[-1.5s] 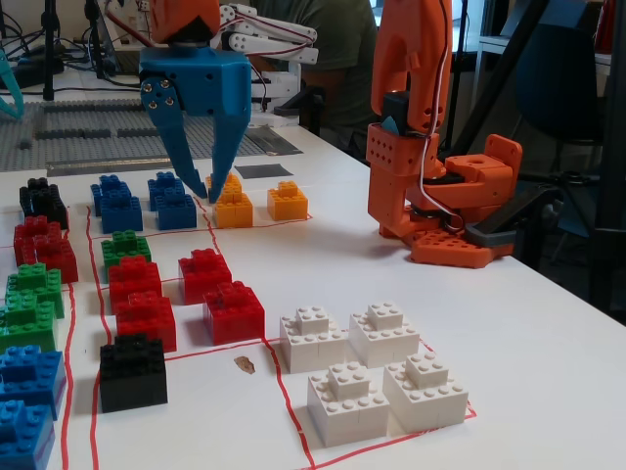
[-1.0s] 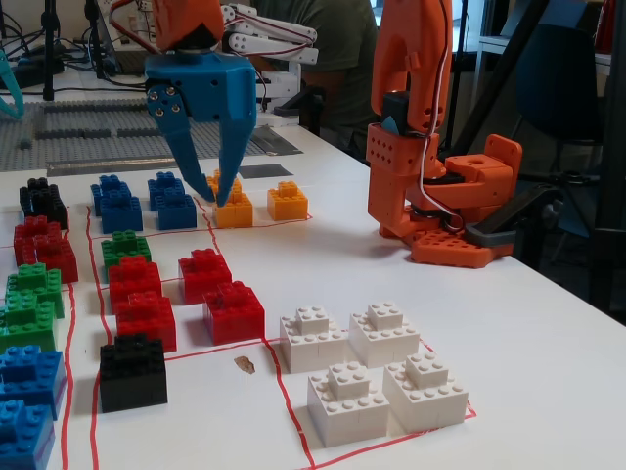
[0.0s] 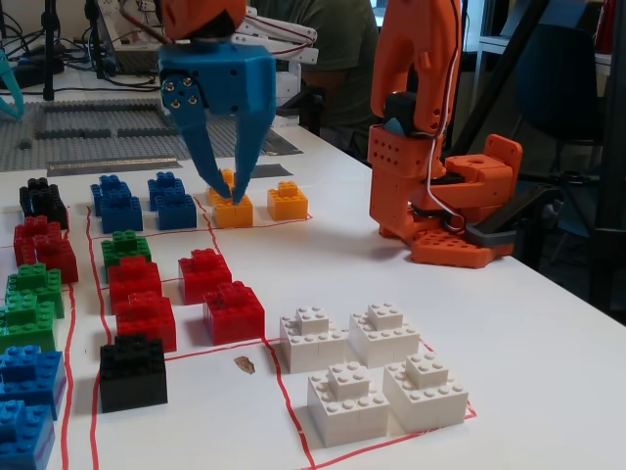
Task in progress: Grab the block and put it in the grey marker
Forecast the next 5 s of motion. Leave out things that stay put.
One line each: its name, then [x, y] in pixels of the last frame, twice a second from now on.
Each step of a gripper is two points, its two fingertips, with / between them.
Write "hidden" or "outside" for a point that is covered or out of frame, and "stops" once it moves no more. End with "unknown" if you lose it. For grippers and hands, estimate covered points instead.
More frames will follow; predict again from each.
black block: [133, 373] [133, 373] [133, 373] [133, 373] [133, 373] [133, 373] [133, 373] [133, 373] [140, 373] [159, 368] [198, 289]
gripper: [230, 203]/[230, 203] [272, 207]/[272, 207] [257, 218]/[256, 218] [244, 246]/[199, 242] [236, 284]/[155, 287] [212, 305]/[133, 308] [207, 329]/[130, 338] [192, 350]/[113, 362] [197, 362]/[128, 374] [200, 371]/[151, 383] [199, 335]/[156, 346]

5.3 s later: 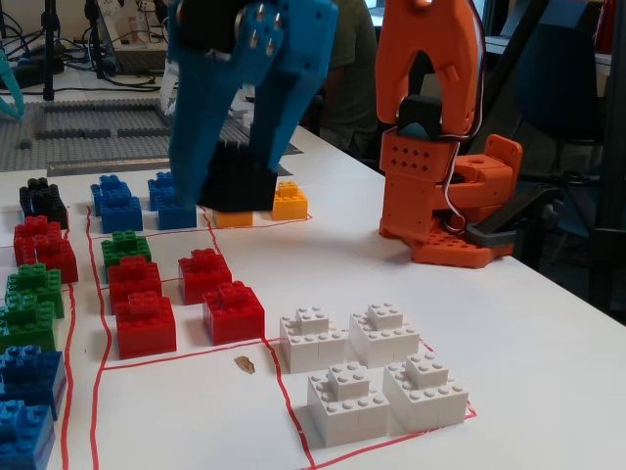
black block: [238, 177] [211, 155] [230, 155] [248, 155] [267, 155] stops
gripper: [253, 202]/[218, 202] [229, 173]/[199, 178] [233, 138]/[208, 139] [258, 142]/[237, 142] [277, 160]/[258, 161] [272, 163]/[253, 163] [284, 160]/[252, 161] [292, 154]/[255, 157] [253, 117]/[253, 117] [222, 163]/[222, 163] [232, 195]/[232, 195]

